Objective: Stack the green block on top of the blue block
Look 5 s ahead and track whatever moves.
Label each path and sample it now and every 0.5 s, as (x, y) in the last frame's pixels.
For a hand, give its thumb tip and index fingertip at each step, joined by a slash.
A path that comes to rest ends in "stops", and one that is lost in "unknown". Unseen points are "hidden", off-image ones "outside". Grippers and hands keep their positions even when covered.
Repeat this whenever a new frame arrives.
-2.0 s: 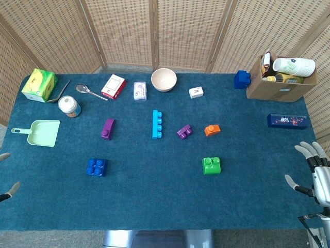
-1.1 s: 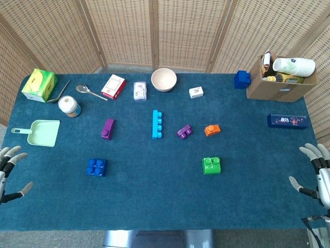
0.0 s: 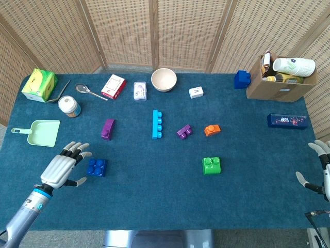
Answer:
blue four-stud block: (97, 167) (97, 167) (96, 168) (103, 164) (120, 161) (145, 164) (164, 167) (175, 170) (181, 169) stops
left robot hand: (86, 179)/(91, 154) (93, 179)/(100, 156) (97, 178)/(103, 159) (103, 174)/(109, 155) (119, 171)/(128, 151) (141, 174)/(154, 157) (160, 176)/(174, 161) (171, 179)/(185, 165) (178, 178)/(191, 164) (180, 175)/(199, 157) (175, 163)/(196, 140)
right robot hand: (296, 173)/(309, 144) (297, 173)/(309, 144) (301, 173)/(315, 145) (302, 174)/(316, 145) (297, 174)/(309, 145) (298, 176)/(311, 147) (298, 176)/(312, 147) (304, 178)/(319, 148) (305, 178)/(321, 148) (306, 178)/(323, 148) (304, 175)/(318, 145)

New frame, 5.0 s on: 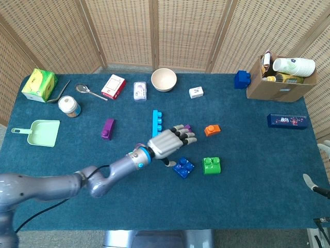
left robot hand: (175, 163)/(196, 140) (127, 149)/(140, 120) (70, 147)/(74, 115) (57, 149)/(58, 120) (57, 147)/(58, 120) (56, 150)/(56, 123) (55, 152)/(56, 125) (51, 153)/(52, 126) stops
right robot hand: (304, 175)/(318, 145) (287, 168)/(295, 138) (264, 166)/(267, 136) (245, 173)/(243, 144) (231, 177)/(228, 148) (223, 178)/(219, 150) (219, 178)/(215, 152) (216, 178)/(213, 156) (217, 176)/(213, 157) (219, 174)/(214, 156) (222, 170)/(216, 152)

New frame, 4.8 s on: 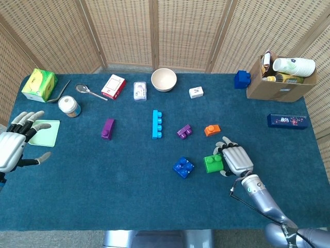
green block: (213, 164) (218, 158) (219, 155) (213, 156) (200, 163) (187, 167) (183, 167) stops
left robot hand: (51, 152)/(51, 126) (51, 151)/(51, 124) (52, 151)/(51, 123) (53, 152)/(51, 124) (52, 154)/(49, 126) (46, 156)/(42, 129) (43, 157)/(38, 130) stops
right robot hand: (221, 172)/(214, 154) (225, 167)/(218, 148) (227, 162)/(219, 144) (222, 162)/(210, 145) (211, 167)/(196, 153) (199, 170)/(182, 157) (194, 169)/(178, 157) stops

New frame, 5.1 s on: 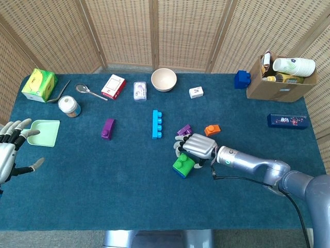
left robot hand: (44, 158)/(40, 132) (43, 158)/(39, 131) (43, 158)/(39, 131) (43, 158)/(39, 131) (45, 157)/(41, 130) (45, 157)/(41, 130) (43, 159)/(38, 132) (41, 160)/(36, 134) (39, 163)/(34, 136) stops
right robot hand: (195, 166)/(178, 156) (195, 166)/(178, 155) (194, 164)/(175, 151) (195, 162)/(174, 144) (198, 153)/(181, 135) (193, 150)/(179, 130) (177, 166)/(163, 140) (166, 176)/(153, 146) (162, 181)/(150, 150) stops

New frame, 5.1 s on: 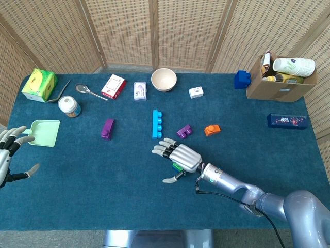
right robot hand: (163, 181)/(152, 151) (163, 181)/(152, 152) (164, 183)/(152, 152) (165, 185)/(153, 154) (166, 184)/(154, 153) (166, 183)/(154, 153) (167, 183)/(155, 153) (167, 182)/(156, 152) (164, 183)/(152, 153) (159, 185)/(148, 154) (159, 185)/(147, 155)

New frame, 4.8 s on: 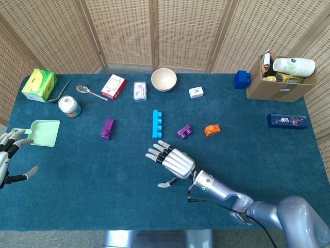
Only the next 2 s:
right robot hand: (158, 185)/(146, 155) (159, 185)/(147, 156) (160, 182)/(148, 151) (175, 162)/(168, 129) (221, 139)/(224, 108)

